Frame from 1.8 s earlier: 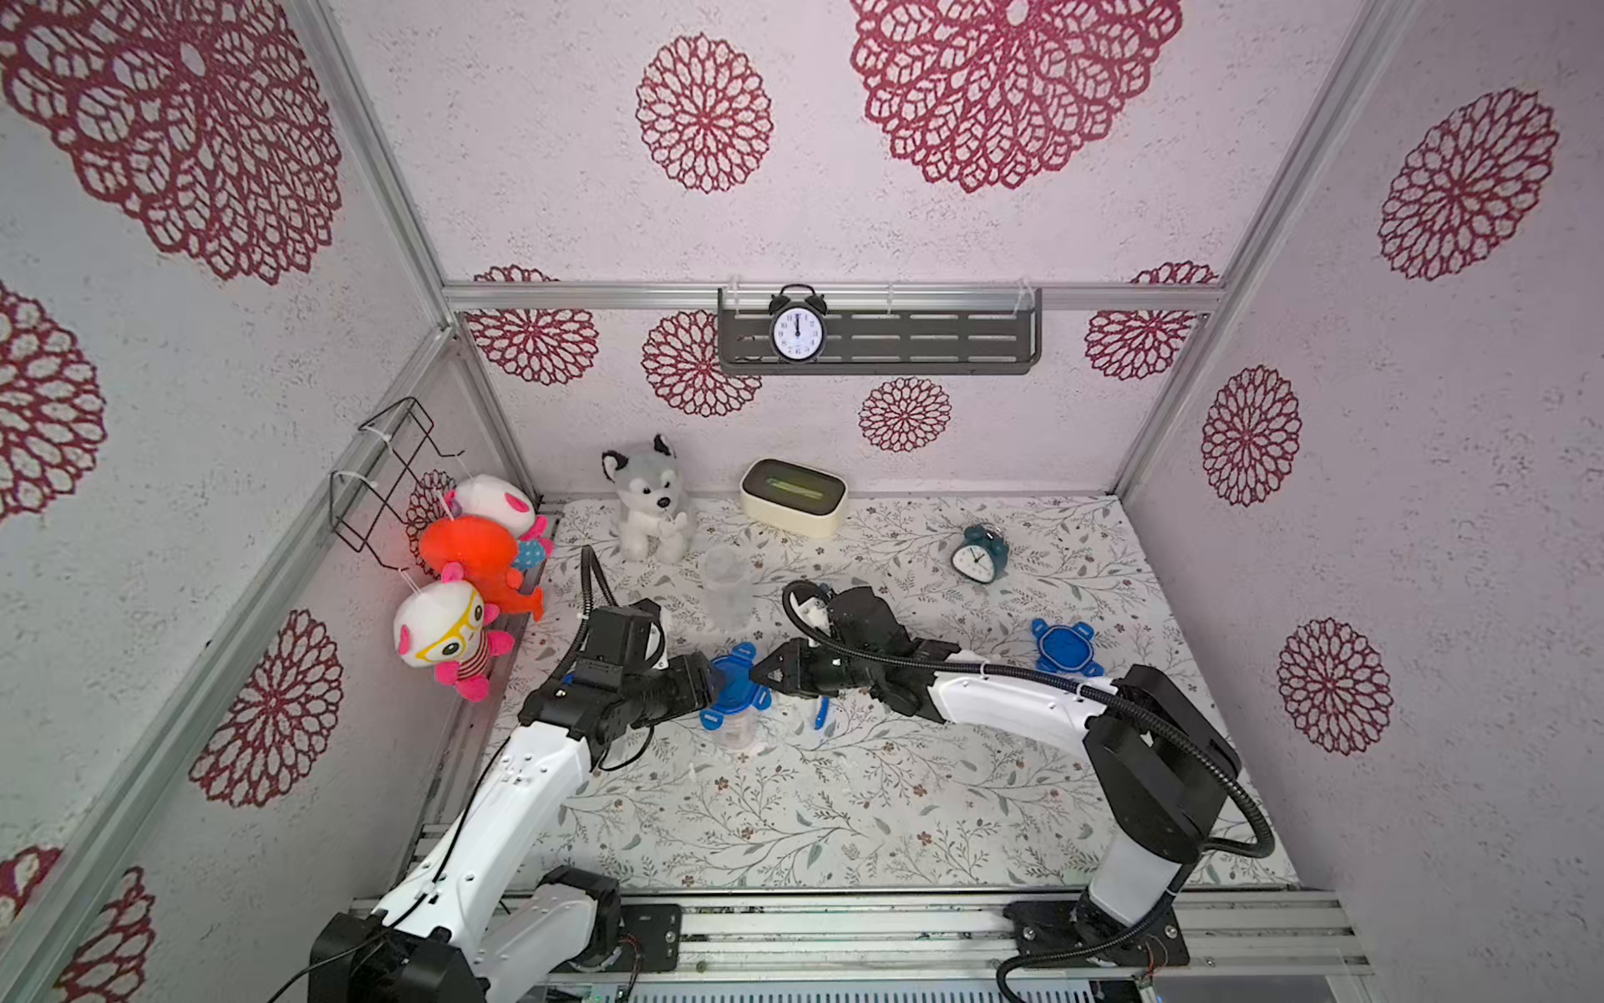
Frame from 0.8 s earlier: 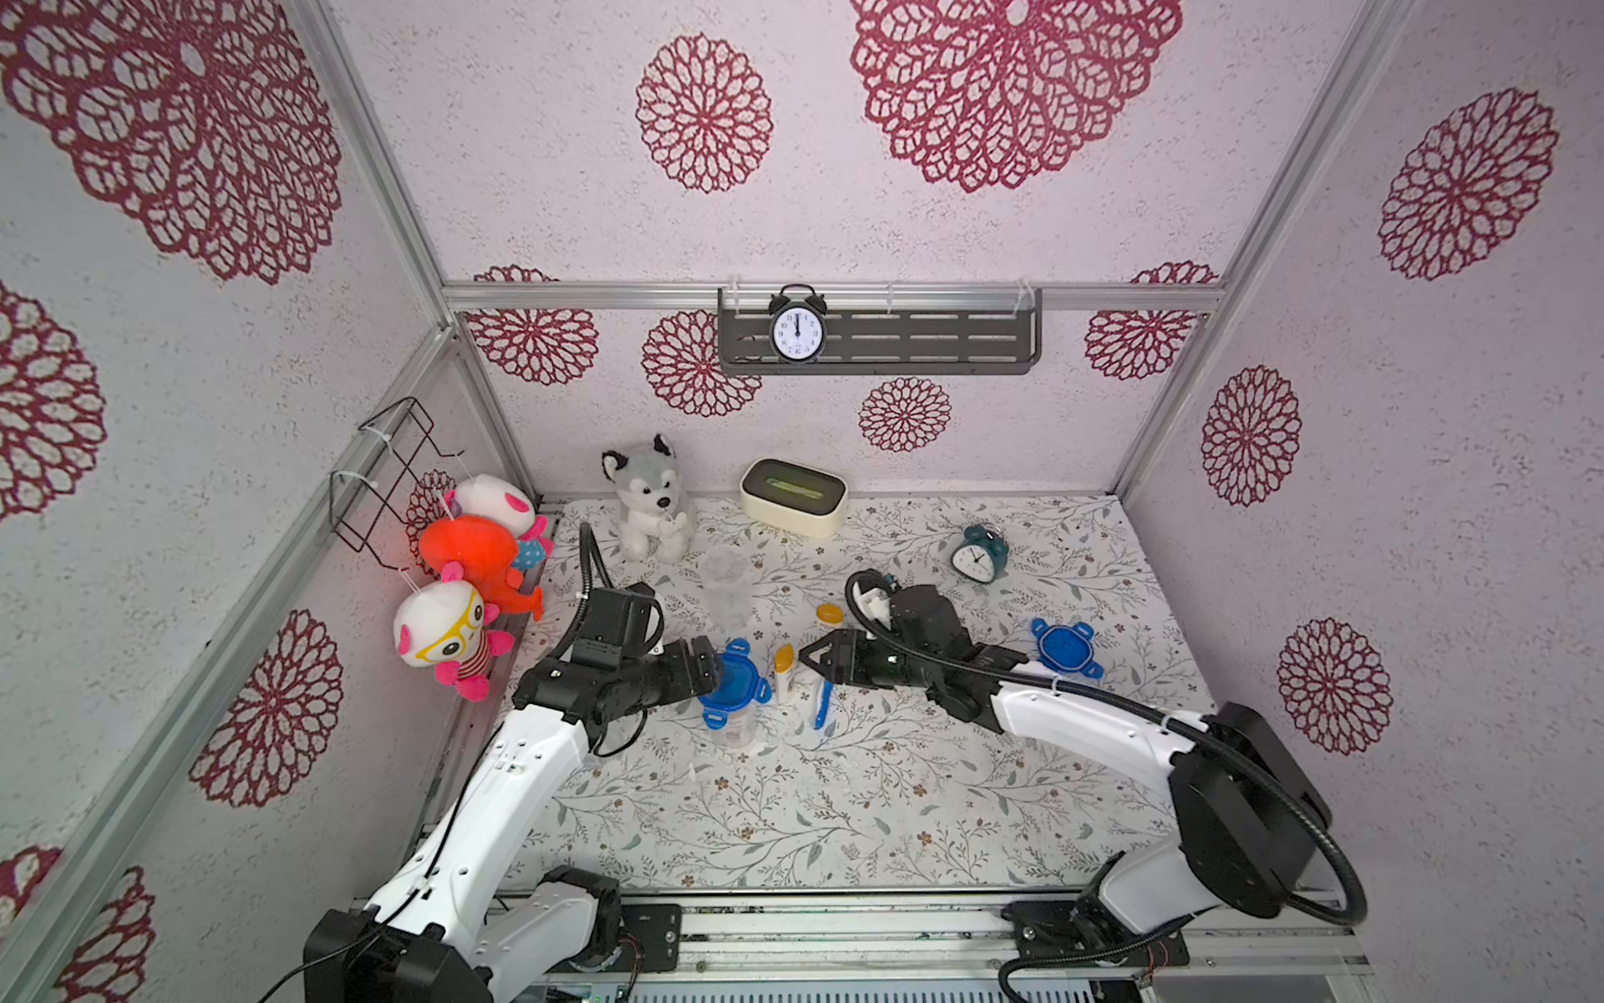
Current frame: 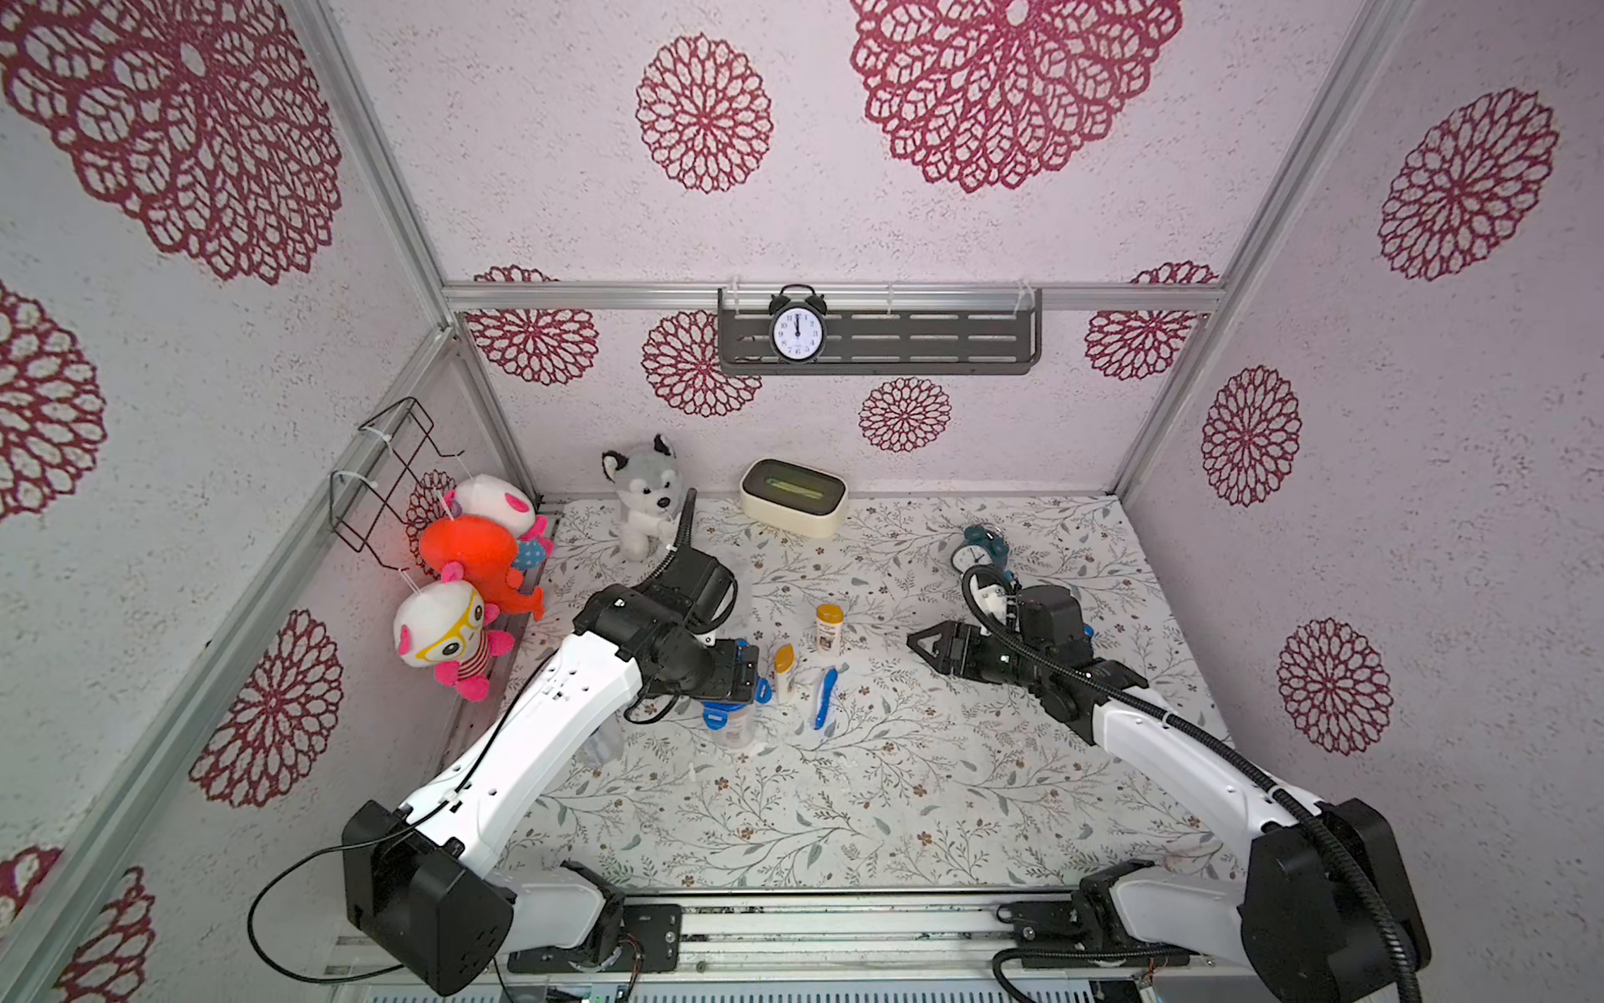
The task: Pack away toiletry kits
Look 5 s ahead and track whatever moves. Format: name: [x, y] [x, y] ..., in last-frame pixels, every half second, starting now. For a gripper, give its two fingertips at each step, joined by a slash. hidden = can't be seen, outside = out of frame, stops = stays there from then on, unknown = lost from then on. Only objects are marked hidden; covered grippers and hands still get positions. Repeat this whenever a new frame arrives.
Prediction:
robot's left gripper: [681, 683]/[750, 686] [688, 680]/[757, 682] [691, 682]/[760, 686] [693, 684]/[762, 688] [699, 682]/[763, 685] [708, 685]/[775, 690] [723, 695]/[784, 698] [708, 692]/[774, 697] [684, 668]/[751, 670] [635, 688]/[690, 672] [658, 679]/[703, 661]
robot's right gripper: [909, 641]/[933, 647] [910, 641]/[930, 647] [908, 641]/[924, 649] [912, 639]/[926, 647] [917, 637]/[930, 647] [919, 636]/[932, 645] [924, 633]/[936, 643] [925, 635]/[940, 644] [913, 620]/[939, 618] [774, 674]/[806, 625] [707, 682]/[738, 627]

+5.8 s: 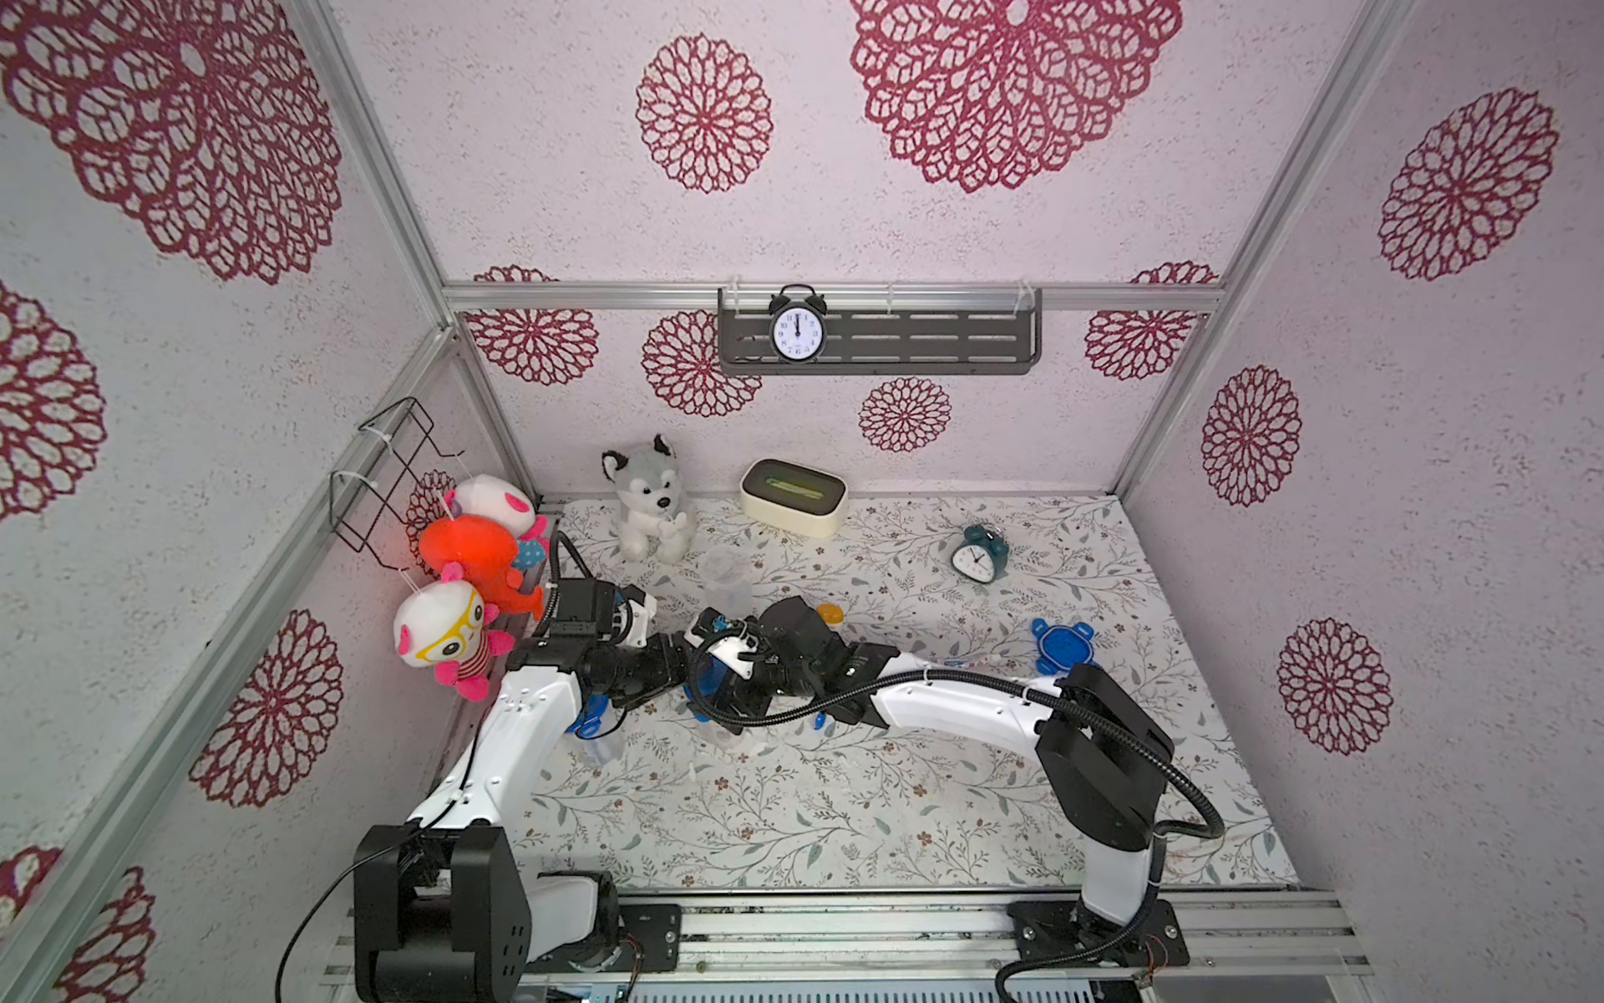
clear container with blue lid: [722, 697] [722, 697] [722, 697] [722, 697] [722, 697] [722, 697] [722, 697] [720, 697] [712, 699] [684, 687] [648, 651]
robot's left gripper: [671, 683]/[710, 665] [673, 682]/[711, 665] [675, 682]/[712, 665] [674, 679]/[711, 664] [671, 640]/[733, 634] [687, 639]/[750, 664] [694, 660]/[753, 690] [689, 666]/[747, 698] [693, 665]/[741, 704] [687, 658]/[723, 709] [627, 611]/[678, 639]
robot's right gripper: [692, 703]/[721, 645] [691, 707]/[719, 650] [692, 708]/[718, 655] [710, 718]/[739, 660] [812, 629]/[861, 580] [894, 631]/[942, 618] [903, 628]/[947, 619] [905, 626]/[947, 614] [911, 621]/[953, 610] stops

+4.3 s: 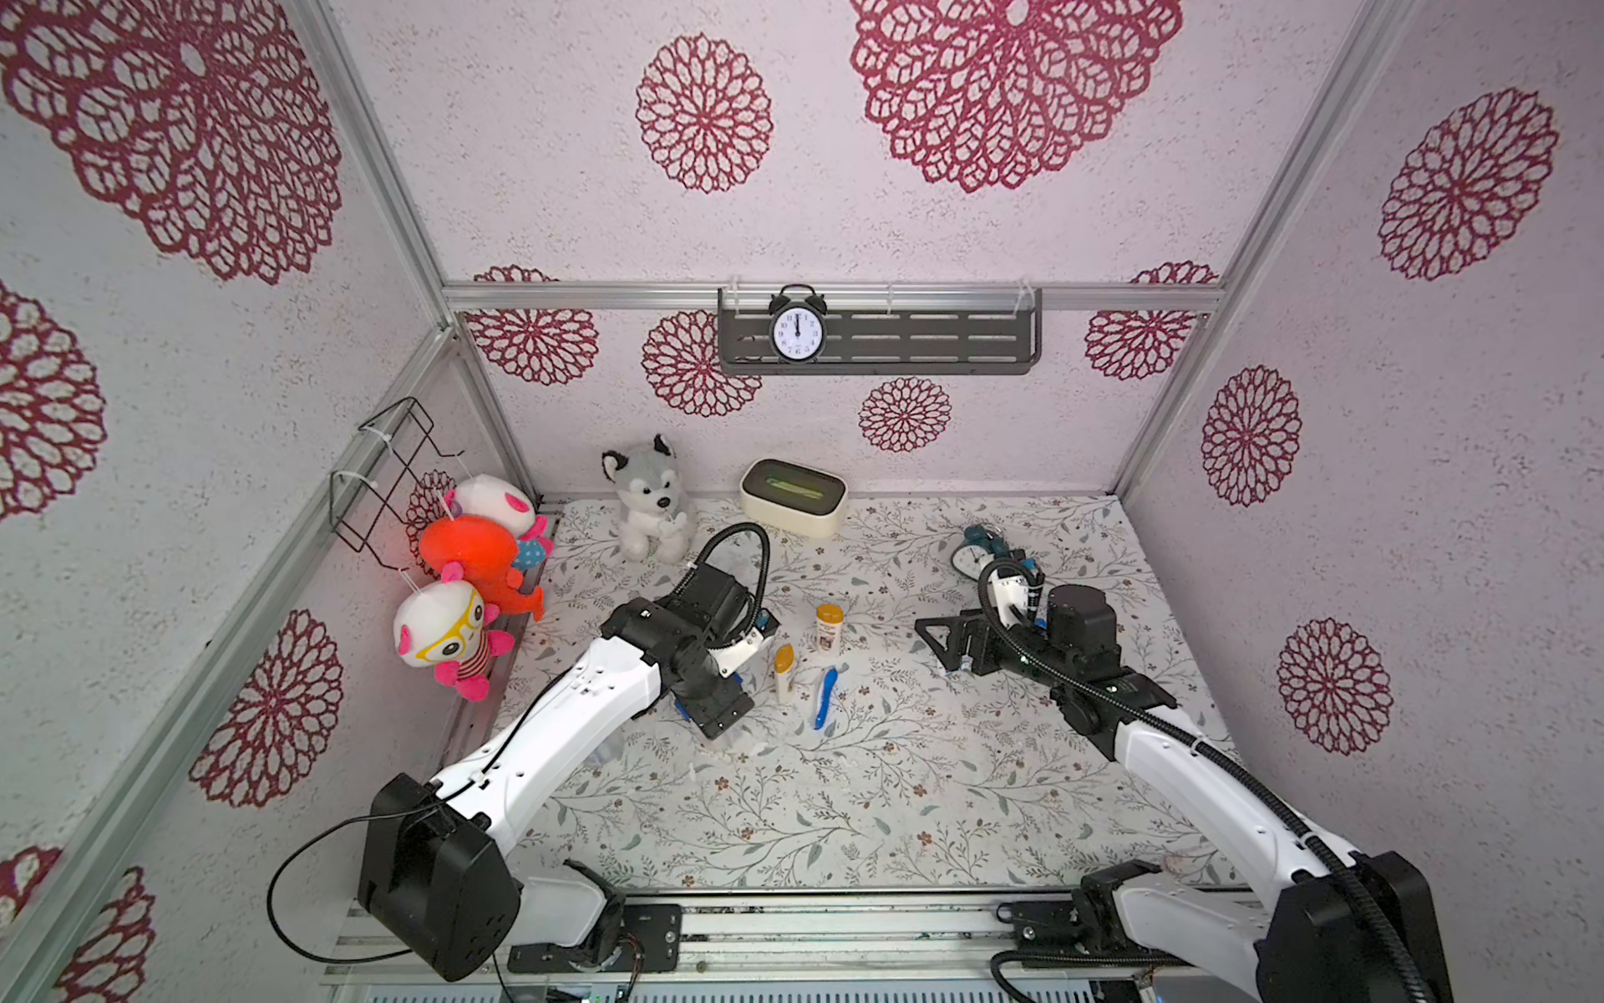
clear container with blue lid: [702, 702] [657, 664] [634, 632] [631, 627] [636, 625] [637, 624] [637, 624] [637, 624] hidden hidden hidden
lidless clear container: [727, 589] [727, 589] [727, 589] [727, 589] [727, 589] [727, 592] [733, 610] [740, 653] [736, 680] stops
yellow-capped round bottle: [830, 627] [830, 627] [830, 627] [830, 627] [830, 627] [830, 627] [830, 627] [828, 627] [826, 615] [823, 592] [787, 612]
robot's left gripper: [693, 667]/[730, 716] [644, 628]/[692, 663] [608, 598]/[664, 621] [590, 581]/[654, 597] [681, 542]/[724, 539] [693, 562]/[722, 560] [711, 584]/[715, 584] [709, 629]/[714, 630] [702, 675]/[718, 679] [686, 630]/[738, 638] [627, 654]/[682, 642]
robot's right gripper: [917, 624]/[959, 616] [920, 623]/[961, 615] [925, 620]/[965, 613] [927, 620]/[968, 615] [916, 587]/[946, 588] [901, 570]/[929, 571] [848, 612]/[872, 592] [829, 618]/[851, 592] [821, 623]/[828, 610] [826, 600]/[832, 591] [755, 608]/[759, 595]

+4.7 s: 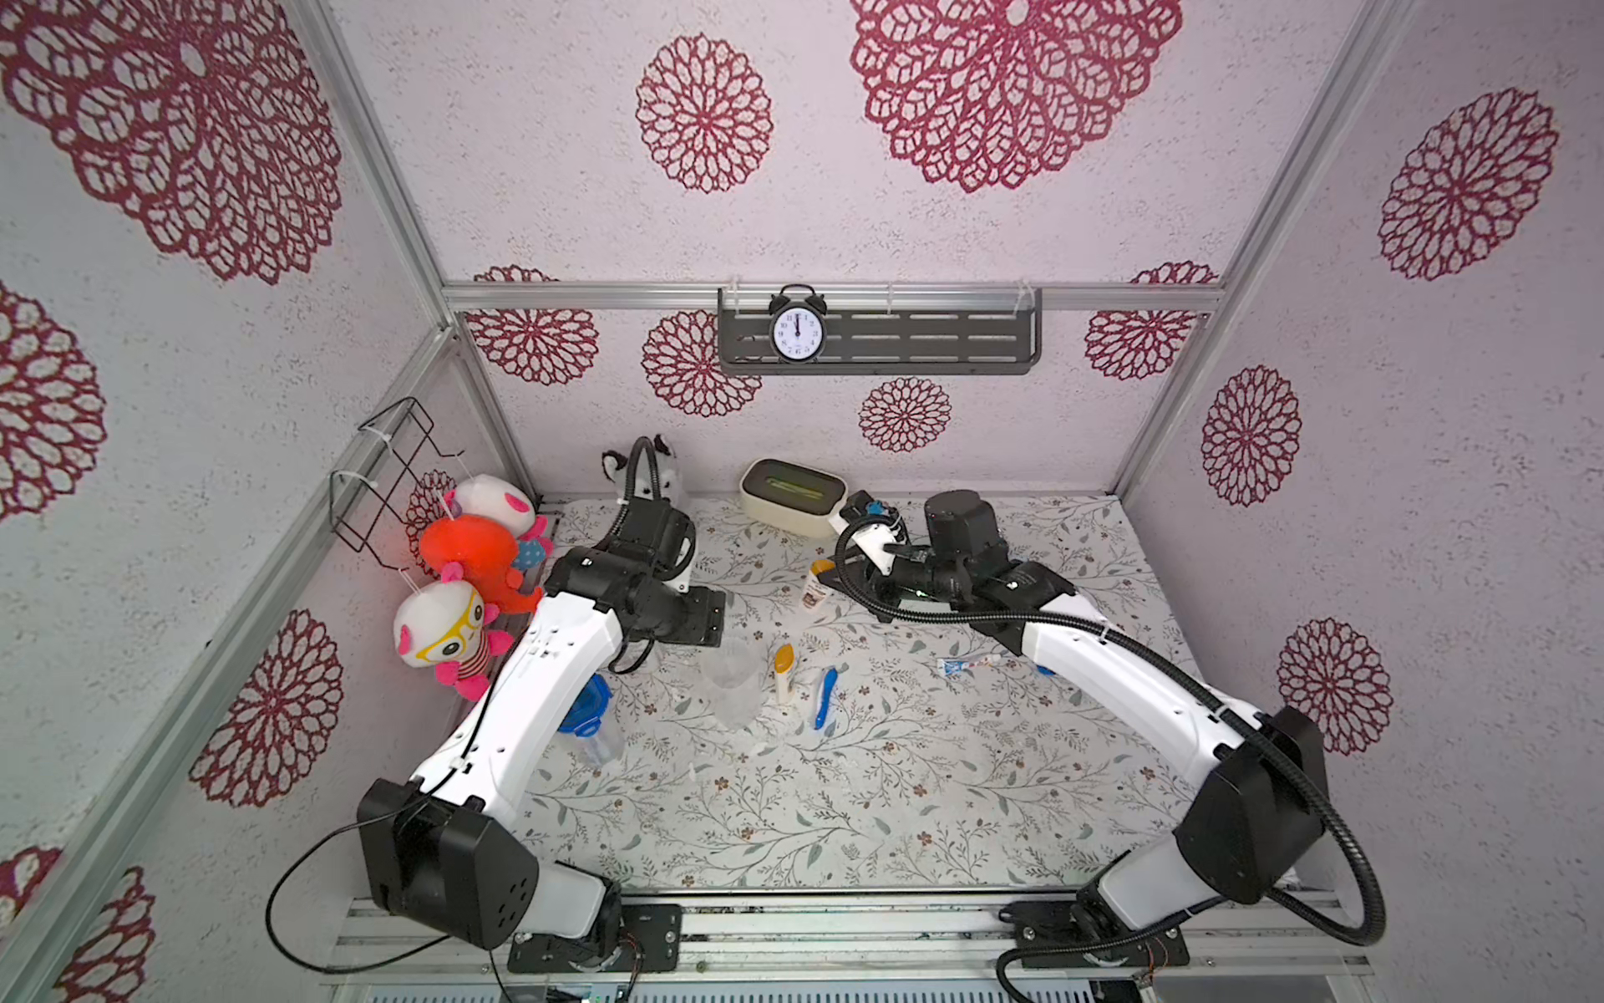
yellow-capped round bottle: [819, 582] [765, 632] [730, 667] [725, 680] stops
yellow-capped flat bottle: [782, 670] [782, 670] [782, 670] [782, 670] [782, 670] [782, 668] [791, 646] [770, 636] [749, 648] [745, 668] [742, 688]
robot's left gripper: [663, 624]/[719, 626] [630, 650]/[684, 636] [645, 645]/[694, 631] [665, 648]/[712, 638] stops
robot's right gripper: [819, 578]/[825, 567] [734, 632]/[738, 619] [728, 658]/[734, 644] [753, 655]/[772, 620] [779, 674]/[804, 639] [770, 670]/[789, 642] [778, 665]/[792, 645] [767, 615]/[780, 591] [742, 645]/[755, 623] [736, 661]/[751, 638] [772, 638]/[802, 619]

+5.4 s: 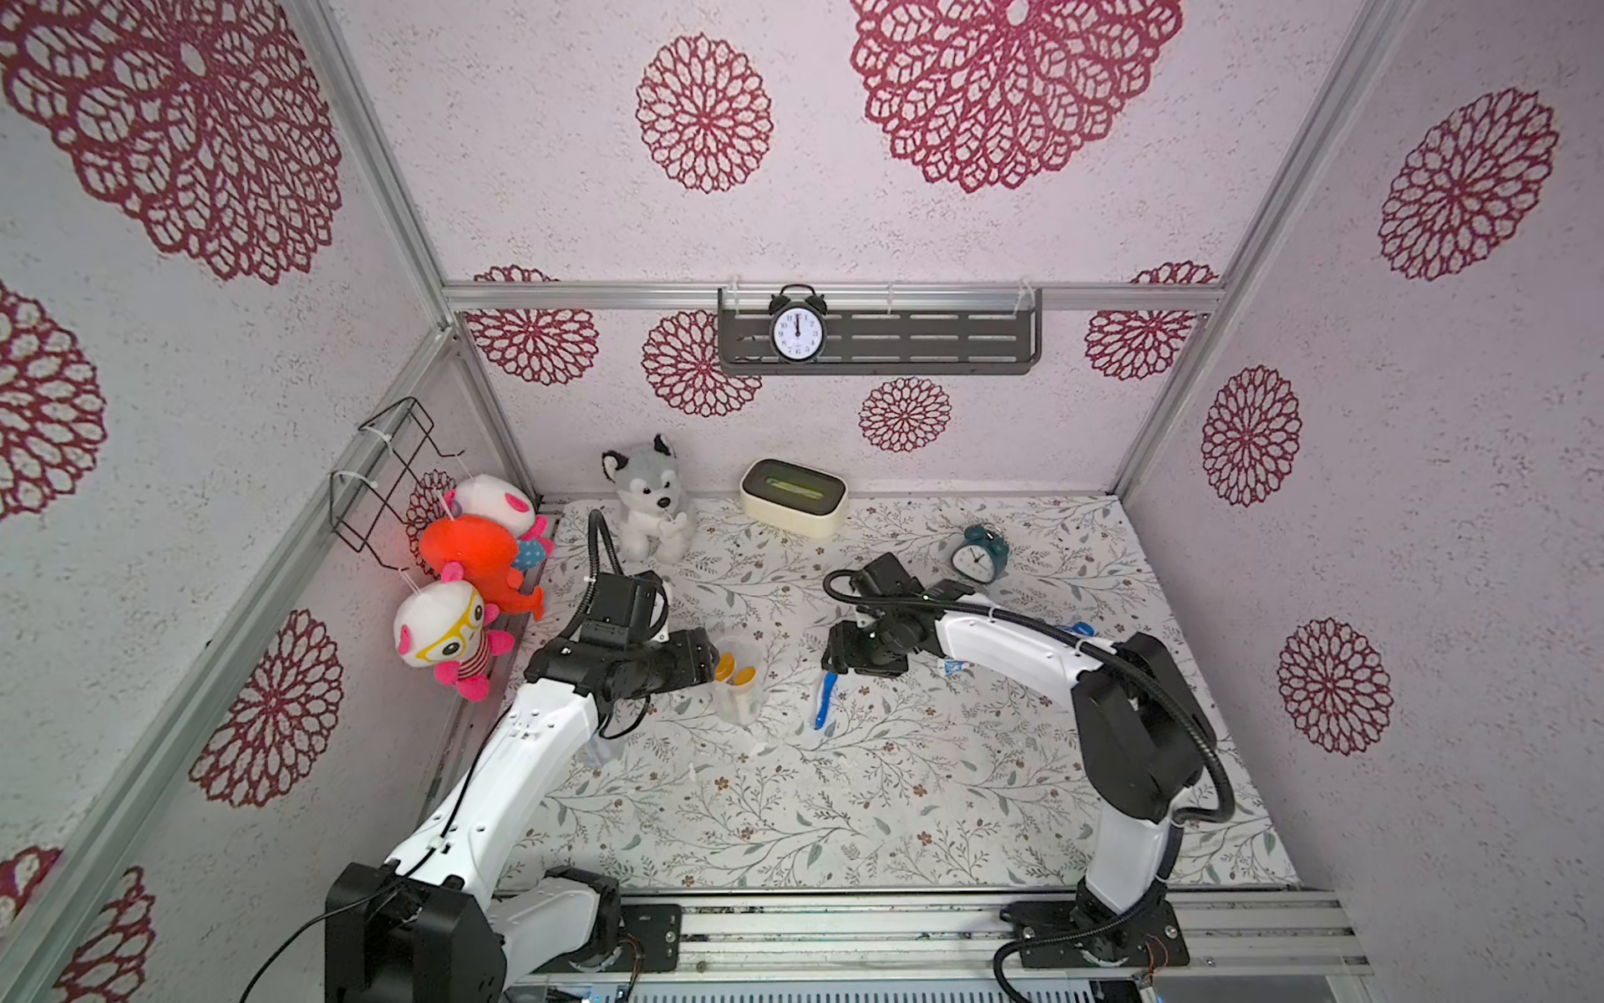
slim blue comb: [825, 697] [825, 697] [825, 697] [832, 699] [795, 657] [740, 604] [712, 579] stops
robot's left gripper: [674, 668]/[718, 657] [679, 663]/[723, 651] [683, 659]/[727, 648] [685, 650]/[728, 641] [676, 651]/[719, 641] [667, 649]/[711, 638] [660, 653]/[708, 639] [652, 633]/[699, 617] [643, 629]/[688, 613] stops
robot's right gripper: [823, 664]/[855, 667] [816, 666]/[841, 674] [819, 675]/[842, 684] [822, 677]/[836, 682] [827, 629]/[840, 633] [801, 580]/[822, 578] [790, 585]/[813, 569] [730, 585]/[762, 554] [713, 583]/[742, 554] [723, 594]/[746, 574] [725, 593]/[739, 580]

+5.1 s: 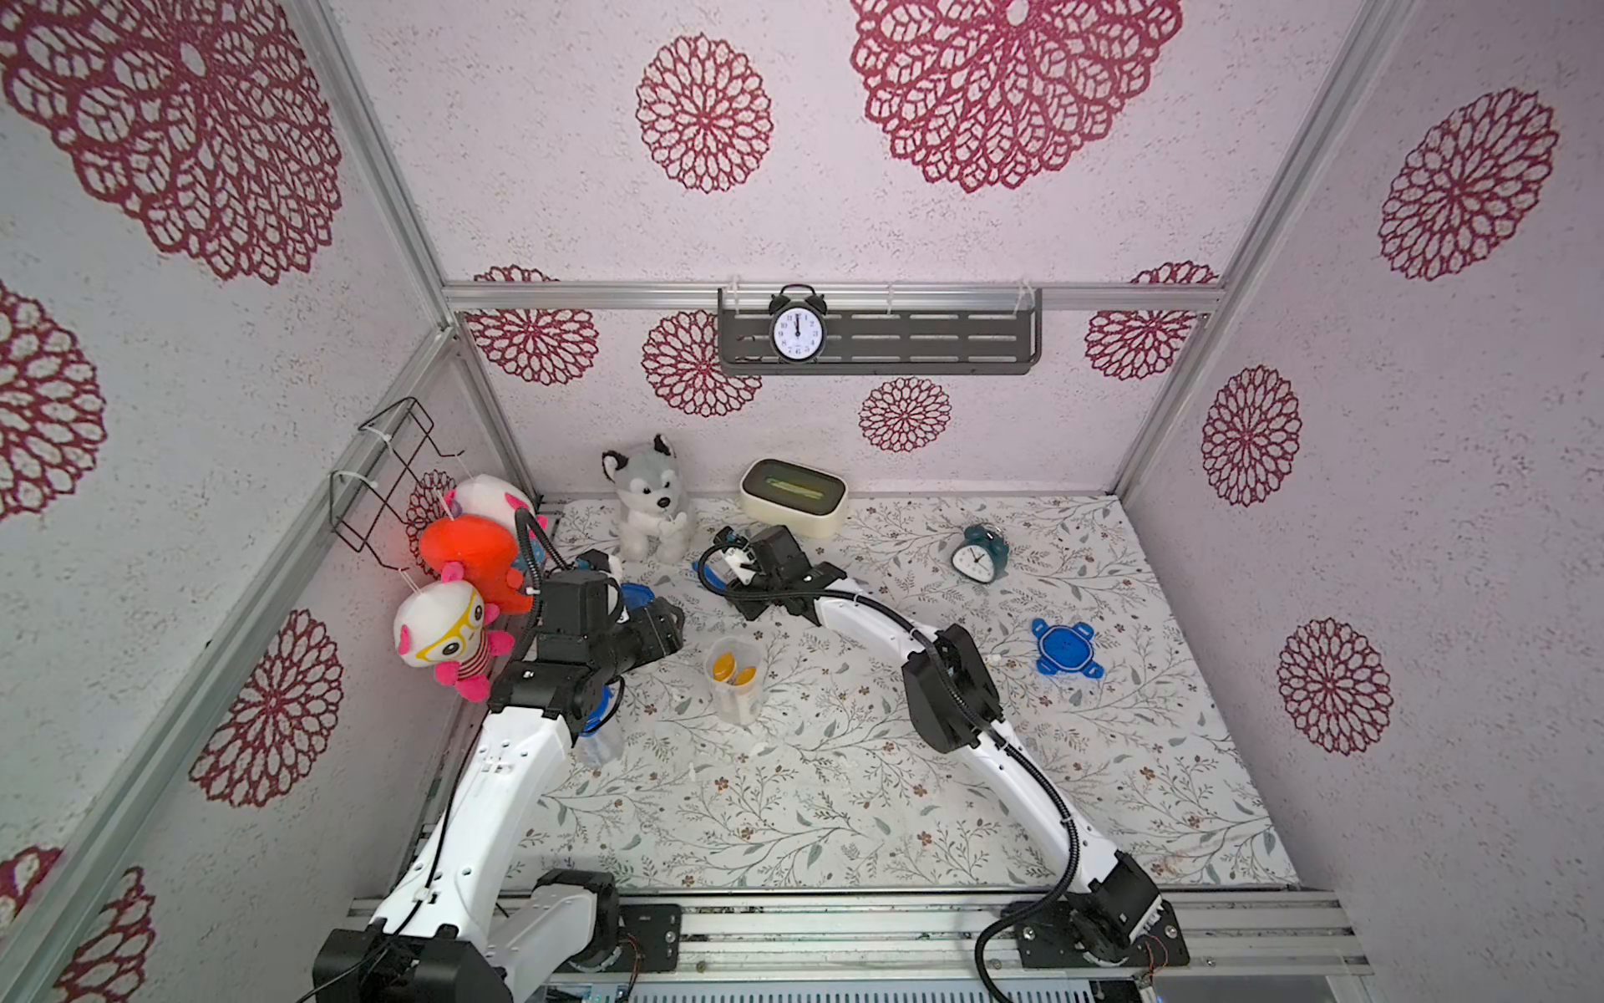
slim blue comb: [712, 579] [712, 579] [712, 579] [712, 579] [717, 580] [731, 586] [774, 573] [782, 600] [768, 647] stops
robot's right gripper: [726, 592]/[739, 581] [746, 585]/[765, 570] [720, 584]/[745, 560] [723, 597]/[737, 581] [727, 591]/[734, 585] [737, 596]/[744, 591] [781, 578]/[788, 572] [817, 614]/[824, 607] [789, 650]/[796, 643] [780, 646]/[787, 640] [769, 645]/[787, 634]

